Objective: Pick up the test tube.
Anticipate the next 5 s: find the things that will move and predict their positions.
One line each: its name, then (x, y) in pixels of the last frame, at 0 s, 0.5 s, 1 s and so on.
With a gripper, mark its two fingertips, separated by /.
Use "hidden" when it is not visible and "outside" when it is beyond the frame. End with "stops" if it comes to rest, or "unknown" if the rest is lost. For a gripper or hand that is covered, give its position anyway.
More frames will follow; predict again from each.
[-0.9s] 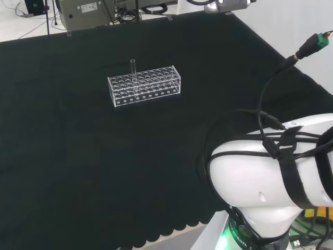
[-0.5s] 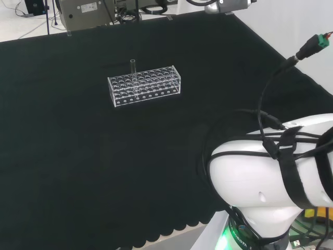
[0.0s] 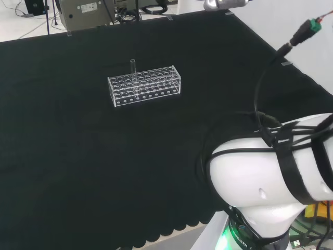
robot gripper: outside outside (146, 16)/(144, 9) (141, 22)/(140, 16) (137, 29)/(136, 22) (135, 39)/(134, 32) (132, 49)/(132, 42) (130, 59)/(130, 52) (129, 70)/(130, 61) (131, 73)/(132, 64) (132, 72)/(133, 65)

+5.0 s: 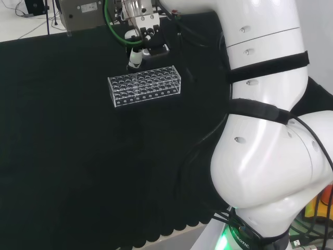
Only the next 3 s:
clear test tube: (135, 78) (134, 78) (134, 78) (134, 76) (133, 71) (132, 62) (132, 54)
robot gripper: (132, 72)/(133, 65) (131, 70)/(133, 64) (130, 68)/(133, 64) (129, 66)/(133, 61) (129, 61)/(132, 56) (128, 51)/(132, 47) (128, 42)/(132, 38)

